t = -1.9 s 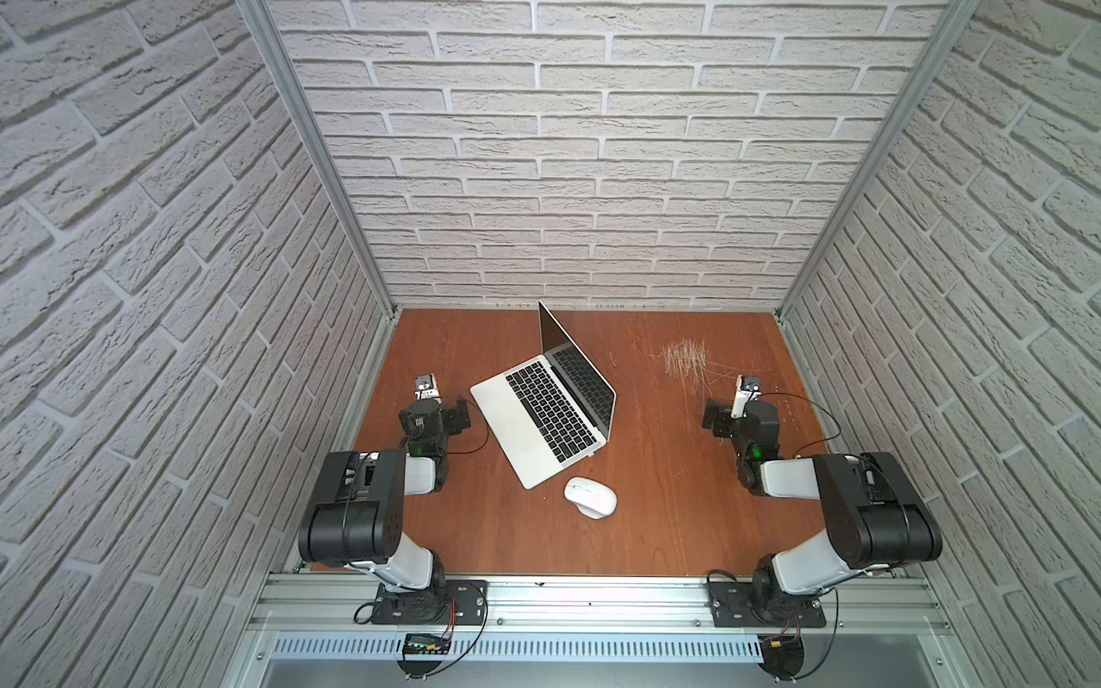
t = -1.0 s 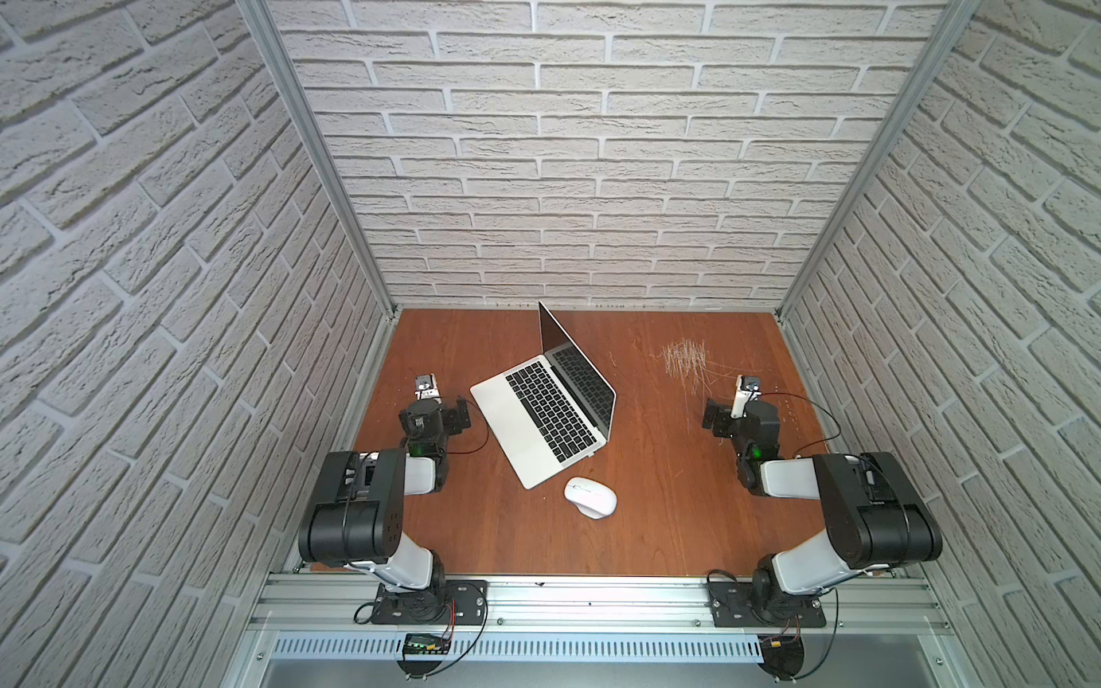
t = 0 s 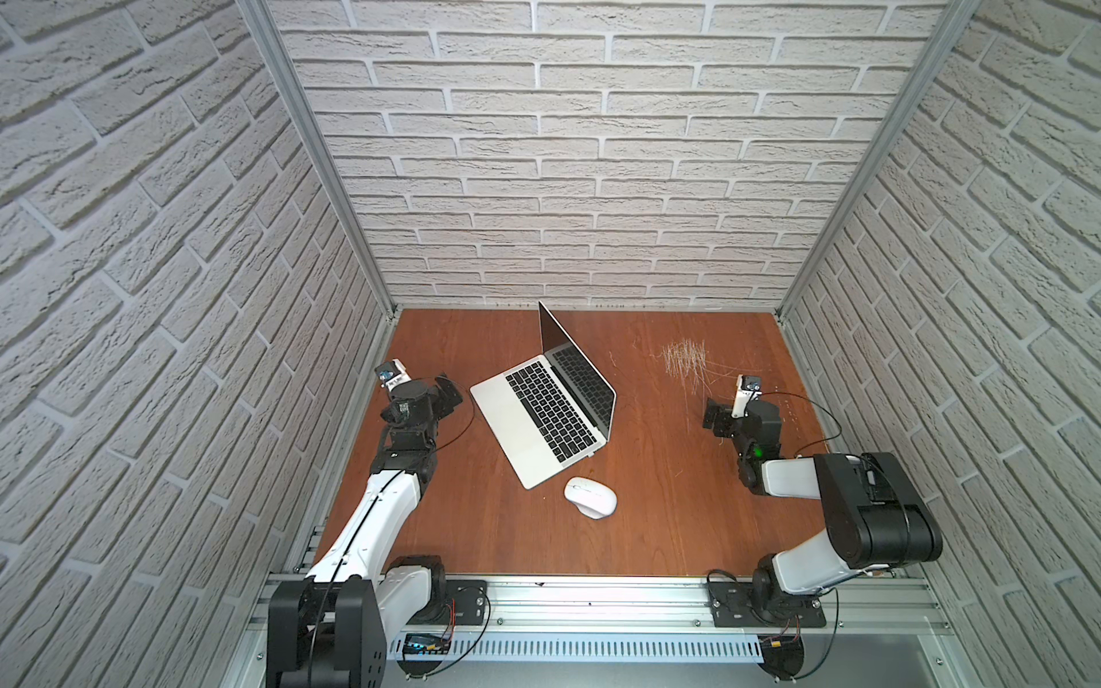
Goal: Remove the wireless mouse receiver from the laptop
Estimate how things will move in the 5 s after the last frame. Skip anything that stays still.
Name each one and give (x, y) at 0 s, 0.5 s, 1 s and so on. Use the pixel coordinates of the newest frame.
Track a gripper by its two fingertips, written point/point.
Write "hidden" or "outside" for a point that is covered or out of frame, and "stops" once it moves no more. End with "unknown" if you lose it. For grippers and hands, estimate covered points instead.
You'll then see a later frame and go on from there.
white wireless mouse: (590, 497) (590, 497) (590, 497) (590, 497) (590, 497) (587, 495) (628, 484) (658, 486) (658, 506) (650, 511) (649, 511)
robot's left gripper: (408, 393)/(445, 371) (436, 430)/(471, 409) (436, 452)/(471, 432) (434, 451)/(470, 431) (434, 451)/(470, 432) (435, 452)/(471, 432) (500, 430)/(534, 432) (568, 410)/(592, 457) (604, 448)/(607, 504) (634, 457)/(633, 506) (640, 477)/(638, 507)
robot's right gripper: (709, 399)/(748, 403) (696, 375)/(729, 377) (632, 501)/(655, 486) (598, 524)/(618, 490) (583, 512)/(601, 480) (582, 505)/(595, 483) (614, 484)/(630, 467) (656, 484)/(669, 473) (653, 506)/(662, 499) (646, 513)/(653, 508) (642, 511)/(649, 507)

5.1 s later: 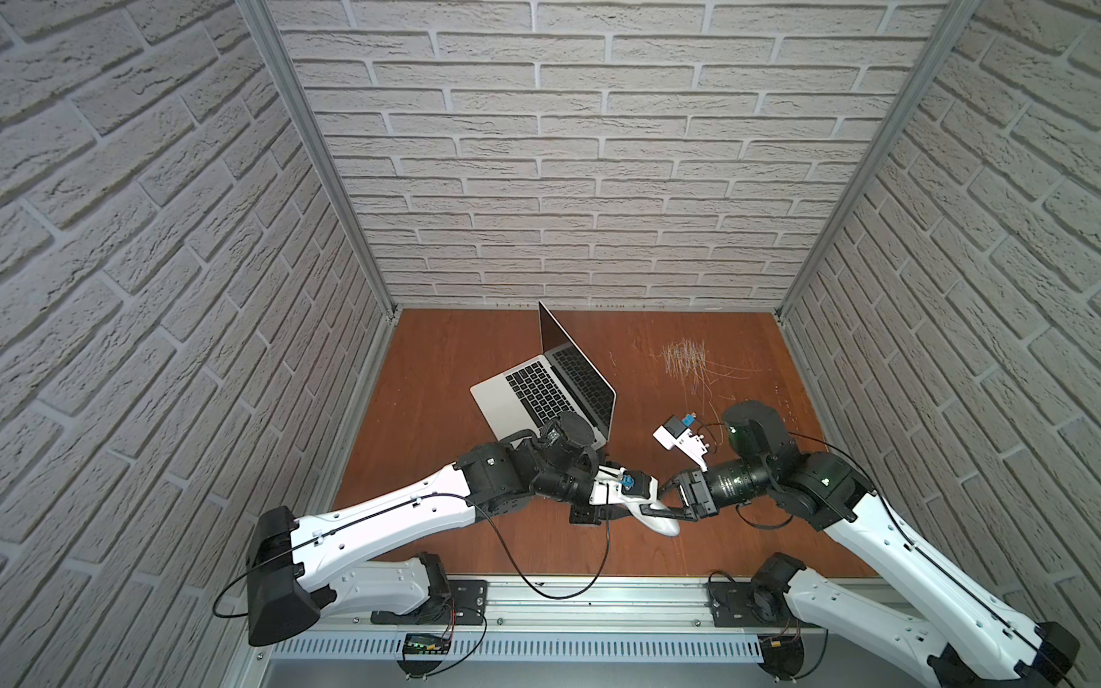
white wireless mouse: (649, 511) (645, 499) (606, 514) (610, 511) (614, 516) (612, 515) (609, 516) (609, 516) (609, 516) (611, 521) (614, 526)
robot's left gripper: (640, 487)/(638, 508) (630, 492)/(632, 506) (594, 520)/(601, 527) (597, 522)/(604, 526) (601, 526)/(610, 530) (590, 517)/(611, 525) (570, 496)/(597, 507) (496, 463)/(524, 456) (485, 477)/(508, 465) stops
robot's right gripper: (642, 511)/(649, 508) (645, 491)/(658, 488) (664, 474)/(689, 478) (661, 483)/(685, 488) (661, 482)/(685, 486) (661, 482)/(685, 487) (662, 482)/(684, 486) (641, 488)/(661, 483) (602, 475)/(621, 462) (601, 487)/(620, 475) (608, 500)/(628, 491)

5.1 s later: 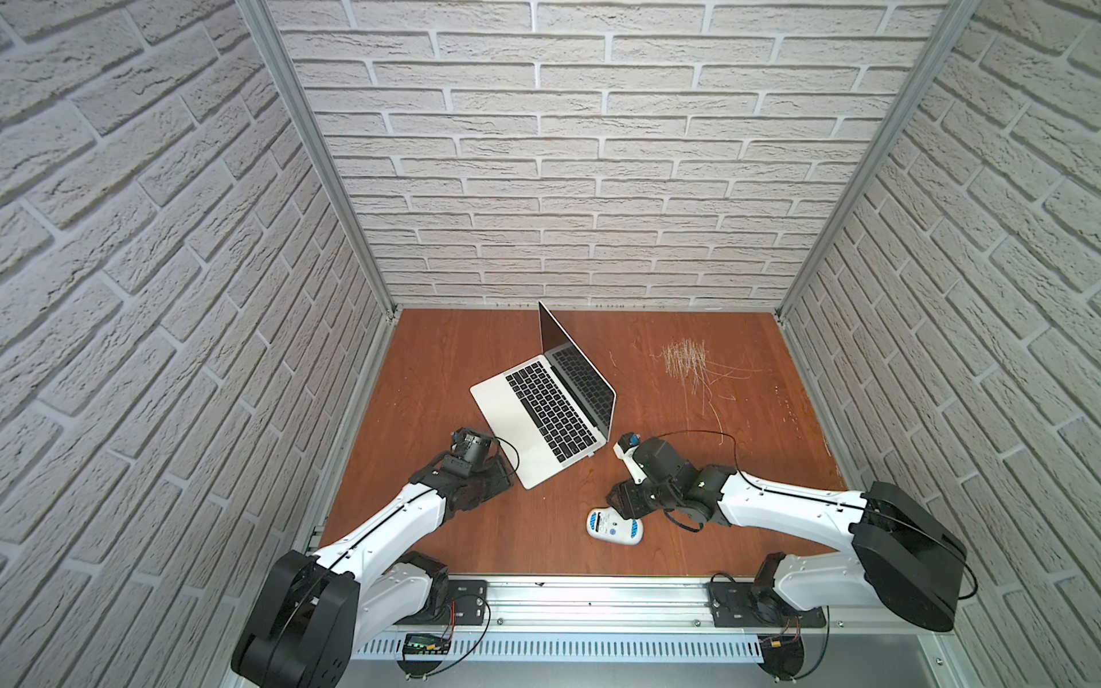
robot's left gripper: (487, 482)/(510, 469) (486, 483)/(510, 470) (486, 483)/(510, 470) (488, 479)/(511, 466) (488, 461)/(509, 449) (493, 460)/(517, 449) (497, 460)/(516, 452) (498, 458)/(517, 452) (498, 458)/(517, 452) (498, 459)/(517, 452) (503, 475)/(531, 468)
robot's right gripper: (608, 500)/(628, 491) (602, 495)/(622, 486) (584, 474)/(601, 465) (581, 460)/(594, 453) (578, 456)/(591, 450) (577, 455)/(589, 449) (577, 455)/(589, 449) (581, 453)/(588, 449) (584, 451)/(588, 449) (602, 467)/(606, 464) (625, 466)/(630, 464)

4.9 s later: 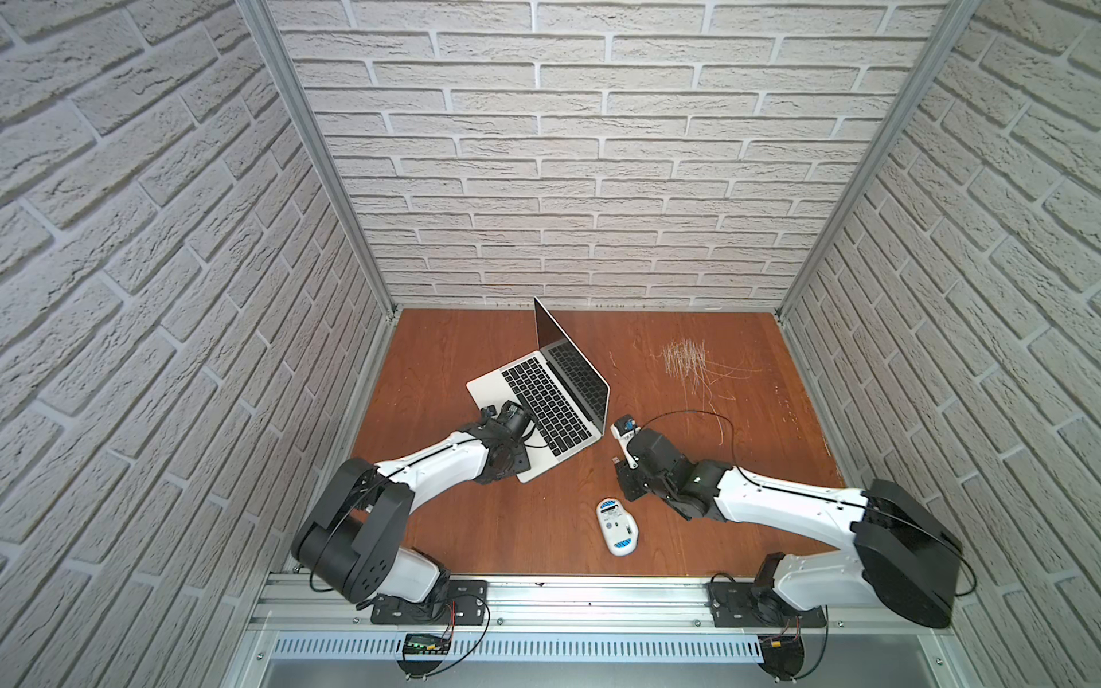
robot's left gripper: (496, 465)/(521, 457) (560, 492)/(587, 495) (577, 501)/(603, 506) (577, 509)/(603, 514) (582, 517)/(608, 523) (581, 517)/(606, 524) (581, 517)/(606, 523) (584, 514)/(609, 520) (591, 515)/(613, 520) stops
robot's right gripper: (617, 466)/(622, 463) (642, 489)/(647, 487) (630, 504)/(635, 502) (616, 504)/(620, 502) (611, 502)/(616, 500) (621, 481)/(625, 480) (653, 485)/(658, 484) (652, 514)/(656, 513) (635, 520)/(640, 519) (625, 519)/(629, 518) (621, 511)/(625, 510)

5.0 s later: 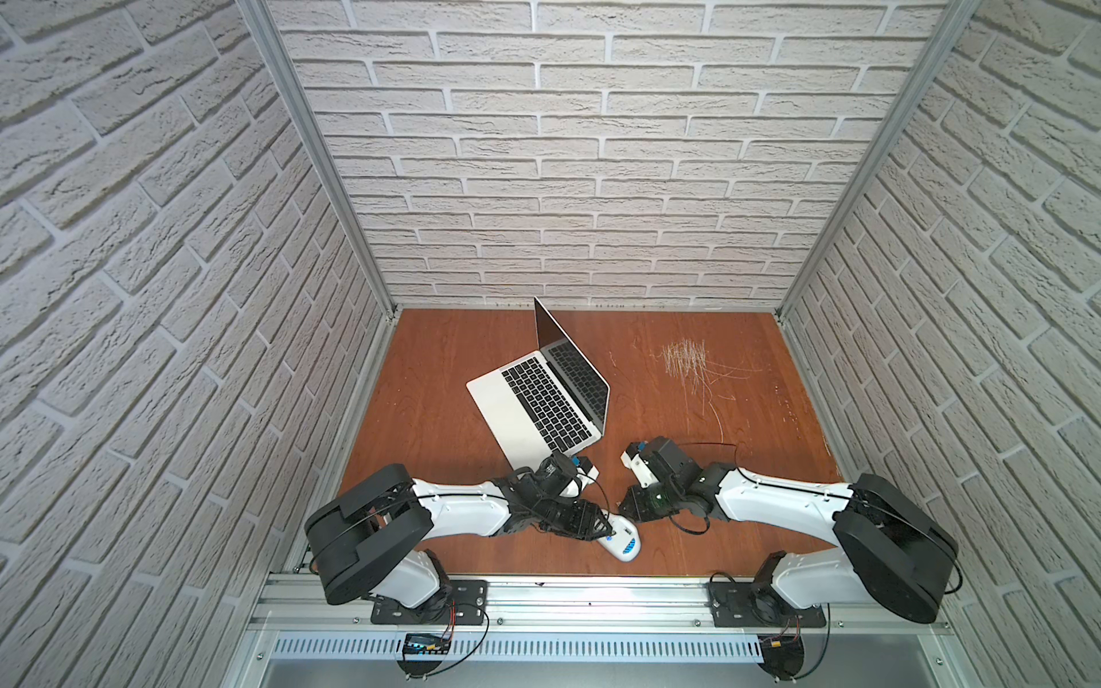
white wireless mouse: (616, 537) (616, 537) (616, 537) (616, 537) (615, 534) (614, 528) (614, 526) (615, 523) (618, 517) (612, 509) (611, 509)
small USB receiver: hidden hidden hidden hidden hidden hidden hidden hidden hidden (647, 538) (629, 517)
robot's left gripper: (592, 524)/(610, 527) (587, 523)/(605, 526) (585, 522)/(603, 524) (584, 521)/(604, 524) (583, 520)/(605, 523) (586, 517)/(609, 520) (593, 516)/(611, 518) (598, 517)/(606, 518) (597, 512)/(603, 513) (591, 503)/(597, 506) (588, 503)/(595, 506)
robot's right gripper: (621, 511)/(625, 510) (658, 516)/(663, 515) (660, 561)/(664, 560) (637, 585)/(642, 582) (631, 566)/(635, 564) (635, 555)/(640, 553) (637, 553)/(642, 551) (635, 551)/(640, 550) (645, 551)/(650, 550) (653, 536)/(657, 535) (630, 515)/(634, 514)

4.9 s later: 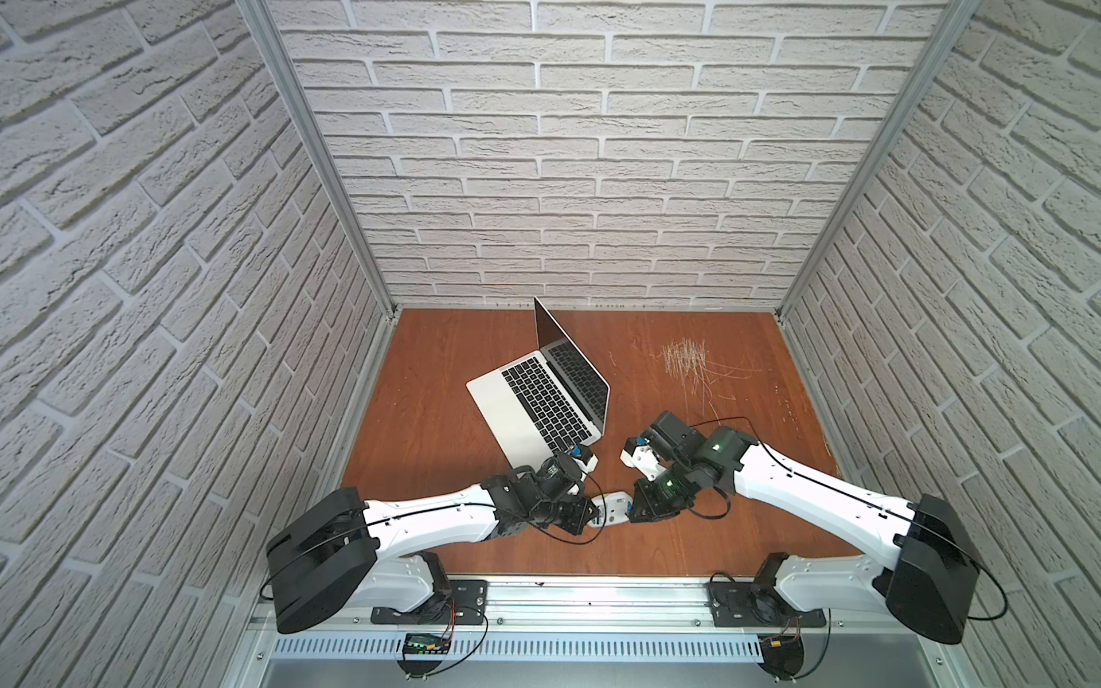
small USB receiver: (630, 518) (627, 515) (623, 510) (621, 506) (619, 504) stops
robot's right gripper: (633, 518)/(637, 517) (626, 510)/(631, 509) (626, 509)/(631, 507) (625, 506)/(630, 504) (623, 502)/(628, 500) (622, 499)/(626, 497) (621, 498)/(625, 497) (616, 499)/(631, 494) (623, 490)/(647, 481) stops

